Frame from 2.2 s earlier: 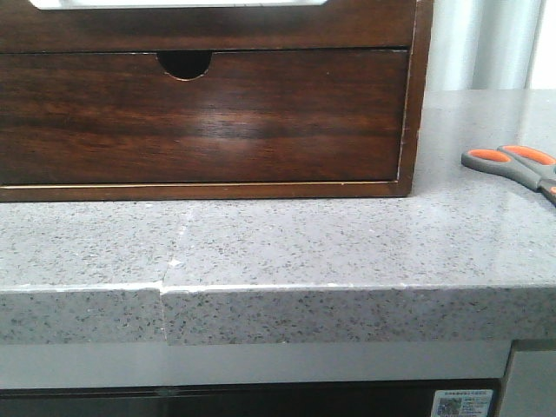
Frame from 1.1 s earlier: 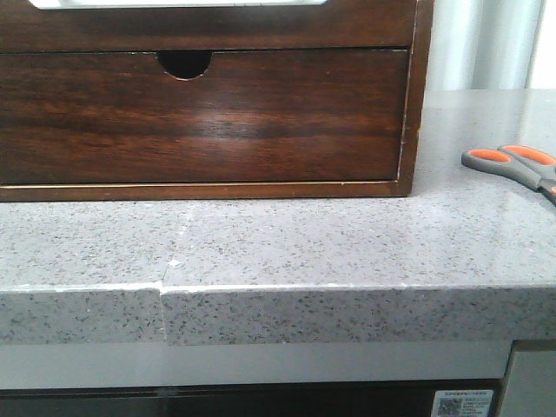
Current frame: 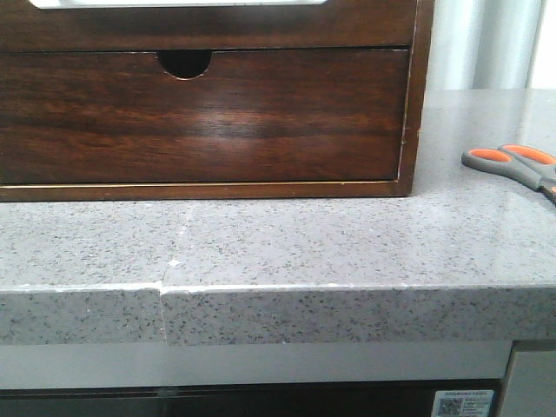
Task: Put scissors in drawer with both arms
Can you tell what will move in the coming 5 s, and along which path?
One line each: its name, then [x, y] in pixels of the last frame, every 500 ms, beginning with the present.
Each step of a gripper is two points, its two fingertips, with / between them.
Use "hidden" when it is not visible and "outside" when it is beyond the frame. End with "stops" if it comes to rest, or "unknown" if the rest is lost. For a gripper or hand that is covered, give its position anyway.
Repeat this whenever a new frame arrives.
dark wooden drawer with white handle: [195, 19] [195, 19] [195, 19] [195, 19] [195, 19] [195, 19] [195, 19] [195, 19] [198, 19] [206, 20] [223, 20]
left gripper: outside outside outside outside outside outside [104, 1]/[104, 0] [118, 21]/[115, 0] [114, 12]/[111, 0] [111, 6]/[109, 0] outside

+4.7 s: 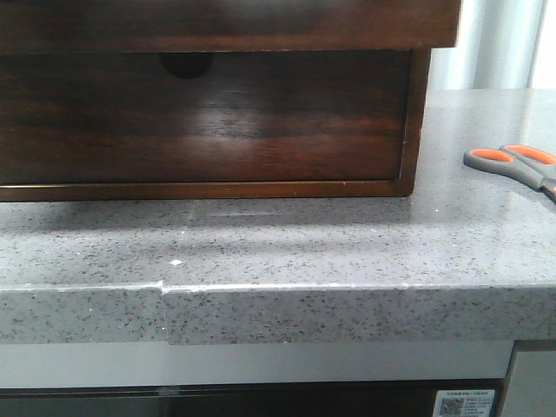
dark wooden drawer with white handle: [214, 20] [229, 20] [229, 33] stops
grey and orange scissors: [525, 170] [525, 170] [525, 170] [525, 170] [525, 170] [525, 170] [525, 170] [525, 170] [529, 168] [527, 141] hidden
right gripper: outside outside outside outside outside outside outside [526, 195]/[554, 186] [544, 194]/[554, 188] [547, 166]/[554, 161] outside

